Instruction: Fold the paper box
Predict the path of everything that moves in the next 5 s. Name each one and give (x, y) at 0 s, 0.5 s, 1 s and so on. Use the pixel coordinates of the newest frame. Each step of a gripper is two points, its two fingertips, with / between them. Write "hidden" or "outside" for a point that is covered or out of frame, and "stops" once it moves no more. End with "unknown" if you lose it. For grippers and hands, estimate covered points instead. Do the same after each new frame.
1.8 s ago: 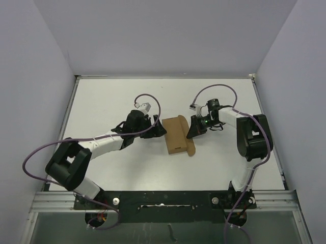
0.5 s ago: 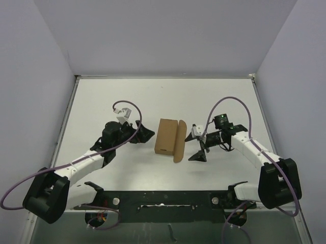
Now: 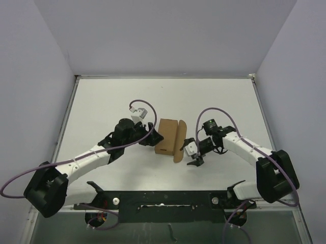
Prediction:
robot's right gripper: (186, 164)/(180, 151) (183, 166)/(178, 158) (178, 162)/(175, 157) (179, 158)/(178, 156) (180, 152)/(179, 150) (181, 152)/(180, 150) (179, 151)/(179, 150) (178, 150)/(178, 150) (174, 151)/(174, 150) stops

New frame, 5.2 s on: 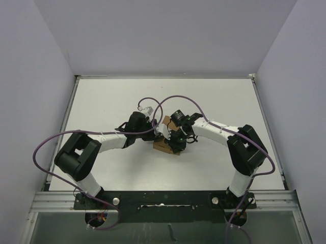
robot's left gripper: (157, 137)/(163, 137) (157, 137)/(163, 137) (157, 137)/(162, 137) (157, 137)/(162, 137) (157, 138)/(162, 137) (157, 138)/(162, 137) (157, 138)/(162, 137) (157, 138)/(162, 137) (157, 138)/(162, 137) (155, 141)/(162, 139) (152, 146)/(159, 144)

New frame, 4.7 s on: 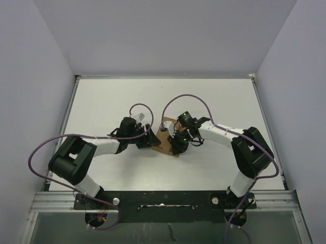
robot's left gripper: (153, 145)/(160, 142) (152, 145)/(158, 143) (152, 145)/(157, 143) (152, 145)/(157, 143) (152, 145)/(157, 143) (153, 145)/(157, 143) (153, 144)/(158, 142) (155, 143)/(159, 141) (154, 144)/(160, 142) (150, 145)/(157, 142) (152, 121)/(161, 121)
robot's right gripper: (174, 153)/(174, 153) (174, 154)/(174, 153) (173, 155)/(173, 155) (172, 156)/(172, 155) (171, 158)/(171, 157) (171, 157)/(172, 156) (171, 155)/(172, 155) (170, 154)/(170, 153) (171, 154)/(172, 151) (178, 140)/(180, 133) (191, 120)/(197, 116)

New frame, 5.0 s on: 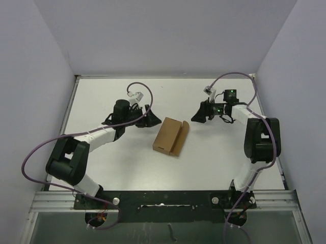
brown cardboard box: (171, 137) (169, 138) (169, 139) (169, 139) (167, 141) (166, 142) (166, 143) (164, 144) (162, 145) stops
robot's left gripper: (151, 122)/(161, 121) (157, 122)/(164, 121) (158, 122)/(164, 121) (159, 123)/(165, 122) (160, 123)/(164, 122) (161, 125)/(166, 124) (156, 126)/(164, 126) (158, 128)/(169, 133) (152, 126)/(162, 129) (150, 129)/(157, 129) (151, 130)/(158, 129)
robot's right gripper: (191, 120)/(197, 116) (185, 122)/(187, 121) (185, 125)/(188, 124) (185, 126)/(186, 125) (185, 129)/(185, 129) (184, 132)/(185, 131) (184, 132)/(184, 131) (181, 133)/(182, 132) (179, 133)/(179, 132) (178, 133)/(178, 133) (178, 135)/(178, 135)

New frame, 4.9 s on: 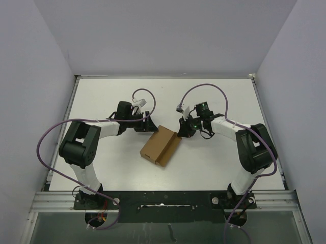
robot's left gripper: (151, 130)/(158, 129) (152, 131)/(157, 131) (154, 131)/(156, 130) (153, 131)/(156, 130) (153, 131)/(155, 130) (153, 130)/(155, 130) (152, 130)/(155, 129) (153, 130)/(155, 130) (157, 130)/(159, 130) (158, 131)/(161, 131) (153, 128)/(159, 128)
robot's right gripper: (178, 135)/(178, 135) (178, 135)/(178, 135) (178, 134)/(179, 134) (178, 136)/(179, 136) (178, 136)/(178, 135) (177, 137)/(178, 136) (176, 137)/(177, 136) (176, 138)/(176, 137) (177, 137)/(178, 136) (178, 135)/(180, 133) (183, 129)/(186, 122)

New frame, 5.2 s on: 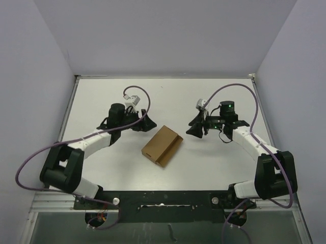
robot's left gripper: (146, 123)/(156, 125) (142, 128)/(152, 130) (146, 129)/(156, 130) (148, 129)/(158, 129) (154, 131)/(160, 131) (157, 134)/(163, 134) (148, 127)/(158, 127) (143, 120)/(155, 121) (143, 113)/(155, 116) (139, 116)/(150, 116) (140, 125)/(151, 125)
robot's right gripper: (186, 132)/(188, 125) (187, 142)/(188, 138) (185, 143)/(185, 142) (185, 144)/(185, 143) (179, 145)/(180, 145) (177, 144)/(178, 143) (183, 141)/(183, 138) (180, 142)/(180, 140) (179, 143)/(179, 141) (178, 145)/(177, 143) (176, 149)/(175, 146)

